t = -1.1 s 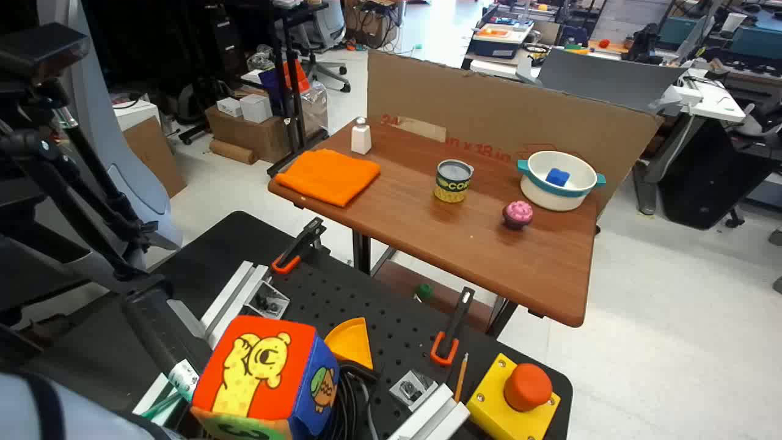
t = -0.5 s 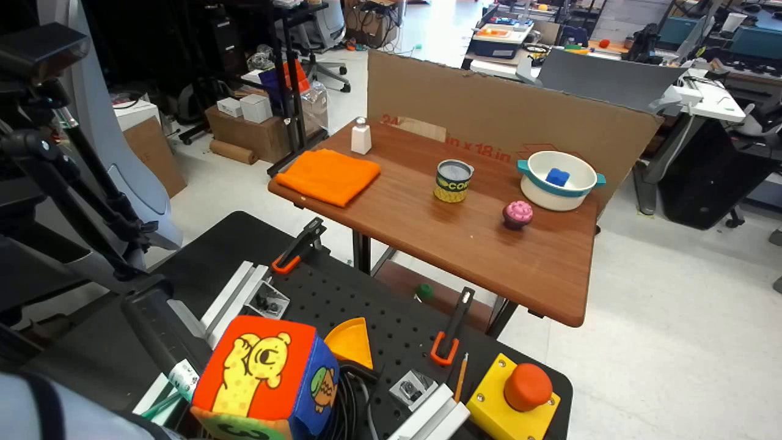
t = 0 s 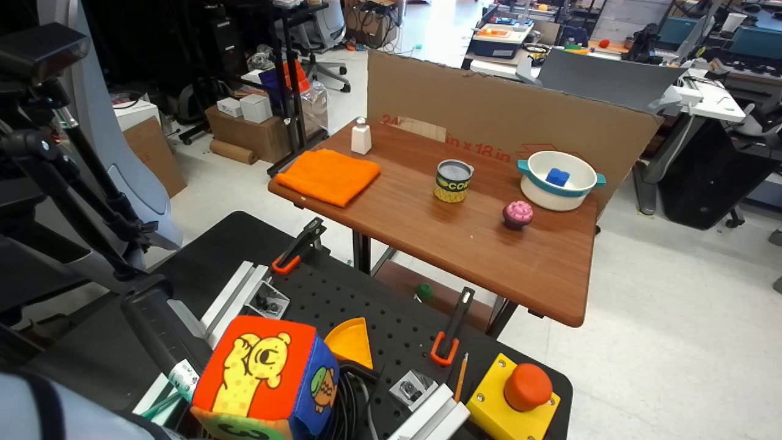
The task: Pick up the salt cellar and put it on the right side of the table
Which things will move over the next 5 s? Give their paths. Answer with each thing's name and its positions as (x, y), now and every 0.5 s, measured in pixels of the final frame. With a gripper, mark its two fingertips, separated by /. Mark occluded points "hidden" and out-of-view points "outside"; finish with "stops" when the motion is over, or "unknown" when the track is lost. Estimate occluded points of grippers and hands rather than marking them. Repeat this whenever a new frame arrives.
white salt cellar: (362, 137) (362, 137) (362, 137) (362, 137) (362, 137) (362, 137) (362, 138) (362, 138) (346, 105) (346, 56) (463, 9)
gripper: outside outside outside (387, 56)/(351, 44) (387, 99)/(356, 91) (383, 114)/(354, 106) (387, 129)/(359, 124) (369, 138)/(355, 137) (354, 117)/(343, 116) (350, 53)/(337, 53) (472, 4)/(454, 2)

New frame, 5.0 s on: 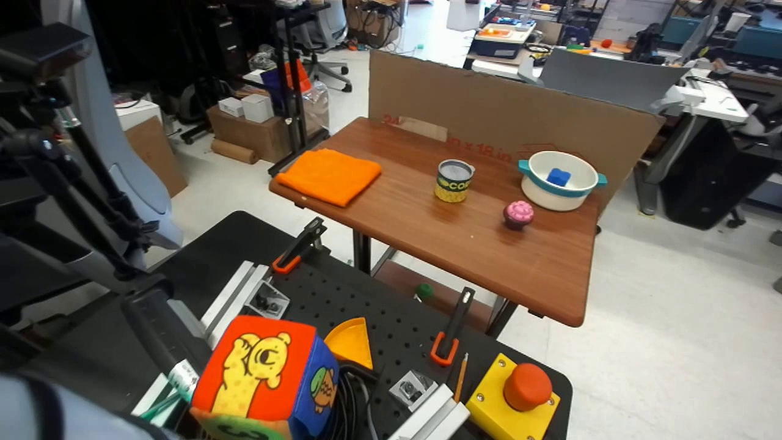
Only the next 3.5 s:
white salt cellar: (463, 9) (518, 33) (516, 86) (510, 141) (503, 193) (491, 218) (487, 231) (486, 236)
gripper: (472, 4)/(454, 2) (536, 30)/(517, 27) (532, 88)/(517, 83) (532, 147)/(518, 142) (511, 197)/(495, 192) (495, 223)/(478, 217) (503, 226)/(482, 219) (501, 229)/(466, 217)

